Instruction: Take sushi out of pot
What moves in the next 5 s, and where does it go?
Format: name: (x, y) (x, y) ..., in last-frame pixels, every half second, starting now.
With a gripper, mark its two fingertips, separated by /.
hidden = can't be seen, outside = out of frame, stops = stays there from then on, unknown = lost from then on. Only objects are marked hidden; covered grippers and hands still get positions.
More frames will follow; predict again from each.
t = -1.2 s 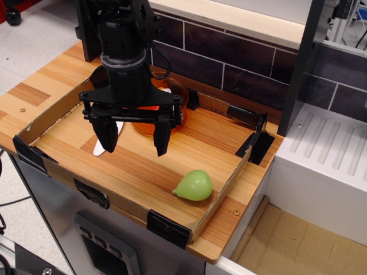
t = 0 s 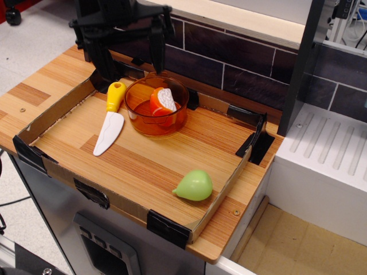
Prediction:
orange and white salmon sushi: (163, 105) (163, 105) (163, 105) (163, 106) (162, 106) (160, 102) (153, 79) (136, 64) (80, 86) (57, 110) (57, 125)
black robot gripper: (108, 78)/(159, 73) (111, 80)/(157, 71) (124, 93)/(167, 84) (133, 101)/(174, 93) (137, 109)/(176, 102) (139, 111)/(175, 104) (133, 89)/(169, 81) (118, 74)/(154, 67) (63, 91)/(100, 93) (42, 114)/(76, 118) (43, 129)/(74, 133)

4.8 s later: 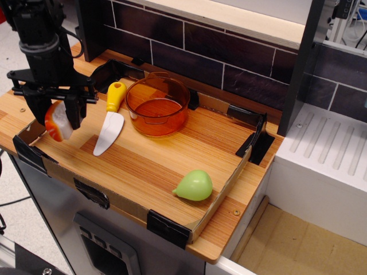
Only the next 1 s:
orange and white salmon sushi: (58, 121) (55, 131) (58, 137)
black robot gripper: (44, 125)/(76, 129) (40, 134)/(72, 138) (39, 136)/(82, 140)

